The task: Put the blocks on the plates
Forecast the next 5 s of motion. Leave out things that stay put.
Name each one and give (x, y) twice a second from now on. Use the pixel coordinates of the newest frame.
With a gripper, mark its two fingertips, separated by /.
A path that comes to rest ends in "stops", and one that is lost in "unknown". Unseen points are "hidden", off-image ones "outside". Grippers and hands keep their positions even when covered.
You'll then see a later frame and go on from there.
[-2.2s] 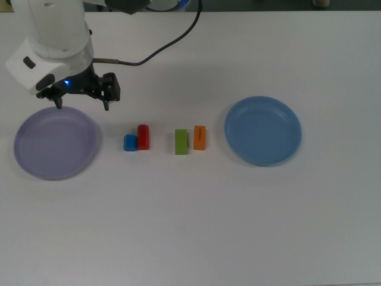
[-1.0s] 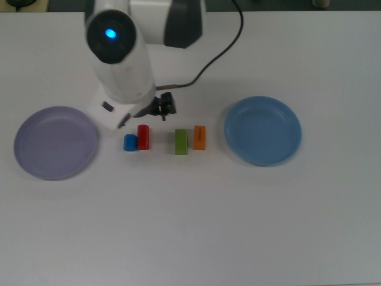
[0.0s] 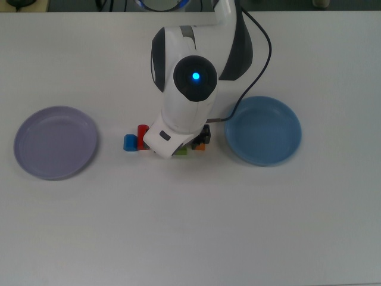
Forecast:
green rectangular block: (181, 142) hidden hidden hidden hidden (251, 118) (249, 121) stops
gripper: (157, 149)/(192, 146) (160, 154)/(193, 152) (173, 154)/(191, 152) (176, 154)/(188, 153) (196, 147)/(209, 146) (247, 130)/(258, 128) (247, 133)/(258, 130) (242, 134)/(269, 127) (193, 127)/(227, 126) (177, 127)/(211, 133) (177, 129)/(210, 136)

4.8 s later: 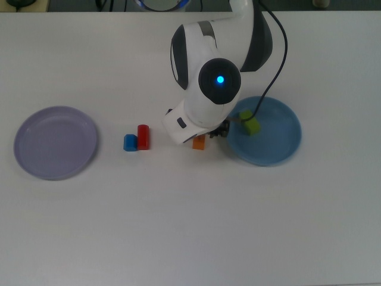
orange rectangular block: (199, 137) (199, 137) (193, 136) (205, 136) (243, 136) stops
gripper: (177, 128)/(211, 135) (178, 130)/(209, 136) (186, 133)/(200, 136) (196, 132)/(208, 134) (235, 134)/(248, 134) (234, 136)/(253, 135) (203, 131)/(239, 134) (133, 133)/(169, 138) (125, 118)/(159, 123) (125, 119)/(159, 124) (132, 127)/(164, 130)

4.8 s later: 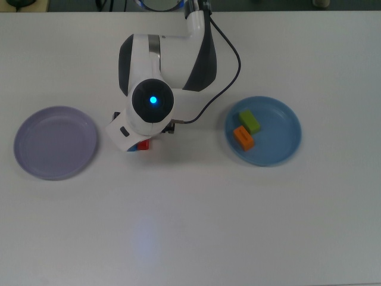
red cylinder block: (143, 137) (143, 137) (146, 139) (98, 132) (65, 136) (59, 139) (51, 137) (41, 134) (36, 133) stops
gripper: (127, 126)/(160, 130) (137, 128)/(162, 130) (143, 131)/(155, 132) (99, 124)/(111, 126) (57, 125)/(69, 128) (59, 129)/(71, 132) (50, 127)/(80, 134) (84, 127)/(119, 131) (110, 132)/(145, 132) (111, 133)/(146, 132) (116, 136)/(150, 135)

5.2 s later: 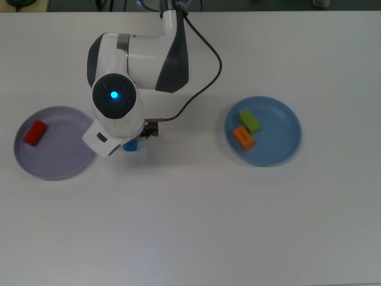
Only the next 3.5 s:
blue cube block: (130, 143) (127, 143) (120, 144) (83, 137) (73, 141) stops
gripper: (115, 137)/(146, 136) (124, 137)/(137, 137) (118, 138)/(132, 138) (77, 129)/(91, 131) (67, 133)/(82, 135) (54, 130)/(86, 135) (70, 115)/(110, 118) (80, 104)/(122, 106)

